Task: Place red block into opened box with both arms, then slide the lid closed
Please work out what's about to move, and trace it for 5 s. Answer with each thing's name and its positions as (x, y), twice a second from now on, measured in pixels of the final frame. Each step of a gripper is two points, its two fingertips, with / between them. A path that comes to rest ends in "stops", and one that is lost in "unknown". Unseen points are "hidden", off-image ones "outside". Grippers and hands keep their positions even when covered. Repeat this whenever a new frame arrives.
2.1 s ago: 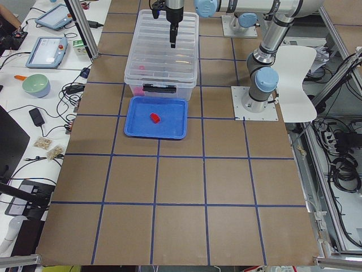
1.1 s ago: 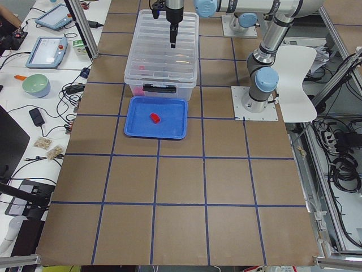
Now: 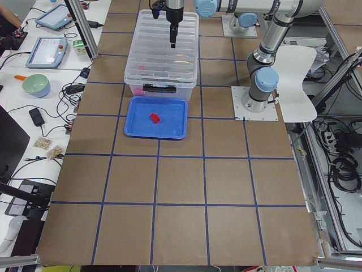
clear ribbed plastic lid: (164, 46) (164, 46) (164, 46) (164, 46) (164, 46) (164, 46) (164, 45) (164, 43) (165, 37) (165, 32) (165, 29)
robot's right gripper: outside (170, 5)/outside (169, 9)/(171, 2) (169, 12)/(170, 5) (168, 14)/(170, 6) (168, 15)/(169, 8) (168, 15)/(169, 8) (167, 13)/(168, 5) (166, 7)/outside (166, 4)/outside (166, 0)/outside

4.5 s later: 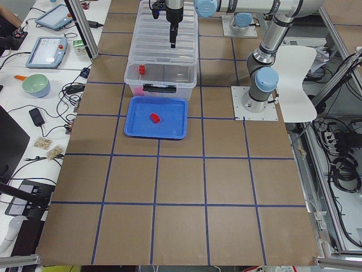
robot's left gripper: (173, 48)/(175, 37) (173, 49)/(175, 38) (173, 48)/(175, 38) (173, 49)/(175, 38) (169, 58)/(174, 47) (166, 83)/(173, 69) (155, 107)/(165, 94) (151, 119)/(161, 107) (148, 122)/(158, 111) (148, 123)/(159, 113) (150, 124)/(159, 114)
robot's right gripper: (166, 4)/outside (166, 1)/outside outside outside outside outside outside outside outside stops

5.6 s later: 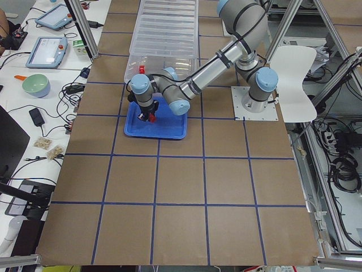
red block: (152, 117) (153, 93) (156, 75) (163, 71) (165, 74) (167, 77) (167, 79) hidden hidden hidden hidden
robot's left gripper: (150, 120)/(154, 116) (147, 105)/(151, 100) (154, 73)/(157, 68) (163, 74)/(164, 69) (165, 79)/(166, 75) (167, 82)/(168, 77) (166, 84)/(167, 80) (166, 85)/(167, 81) (165, 87)/(167, 79) (160, 82)/(163, 72) (158, 66)/(161, 54)

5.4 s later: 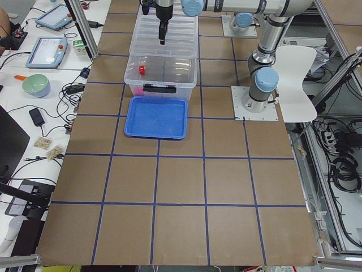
clear ribbed plastic lid: (166, 26) (166, 26) (166, 26) (166, 26) (166, 28) (165, 32) (165, 36) (164, 40) (164, 44) stops
robot's right gripper: outside outside outside outside outside (174, 1)/outside (171, 7)/(171, 1) (170, 11)/(171, 4) (171, 15)/(171, 8) (171, 15)/(171, 8) (170, 4)/outside

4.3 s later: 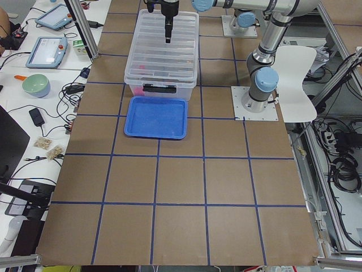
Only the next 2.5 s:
robot's right gripper: (171, 15)/(171, 9) (169, 9)/(169, 2) outside outside stops

